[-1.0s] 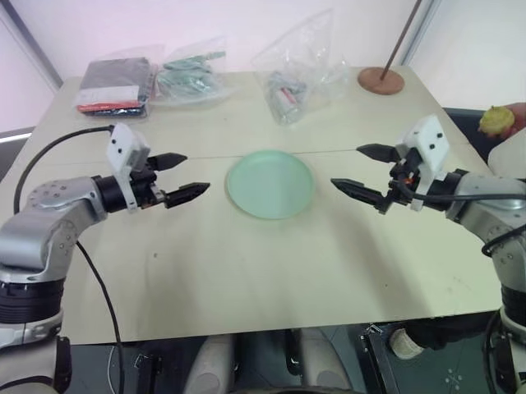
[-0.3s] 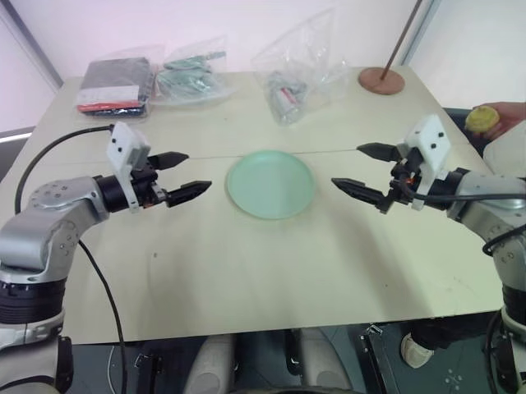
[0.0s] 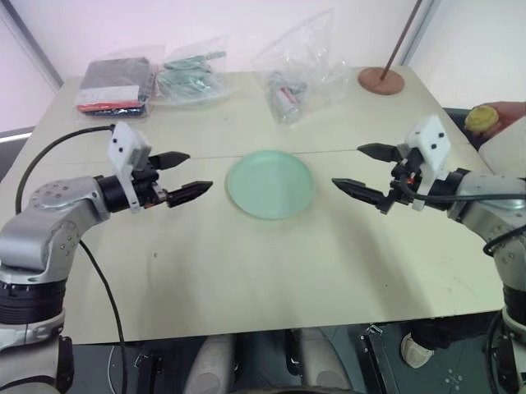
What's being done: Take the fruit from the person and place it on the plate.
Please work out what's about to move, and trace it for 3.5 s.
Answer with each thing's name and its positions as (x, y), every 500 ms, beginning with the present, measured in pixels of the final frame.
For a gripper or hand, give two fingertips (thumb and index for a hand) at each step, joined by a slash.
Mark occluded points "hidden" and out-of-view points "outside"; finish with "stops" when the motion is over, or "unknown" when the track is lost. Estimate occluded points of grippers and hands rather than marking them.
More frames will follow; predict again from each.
yellow fruit: (481, 120) (423, 54) (300, 54) (296, 64) (300, 72) (295, 84) (281, 119) (267, 153)
left gripper: (191, 156)/(213, 183) (192, 157)/(215, 183) (192, 157)/(215, 183) (194, 154)/(217, 181) (194, 155)/(218, 181) (192, 159)/(216, 185) (190, 164)/(213, 191) (189, 170)/(210, 197)
right gripper: (357, 148)/(332, 180) (358, 151)/(333, 182) (359, 151)/(334, 181) (343, 97)/(308, 123) (321, 73)/(284, 94) (307, 78)/(271, 98) (293, 114)/(261, 132) (279, 150)/(251, 166)
human hand: (476, 108)/(483, 136) (408, 43)/(395, 69) (284, 45)/(273, 58) (277, 57)/(269, 70) (278, 59)/(272, 76) (279, 59)/(272, 73) outside outside

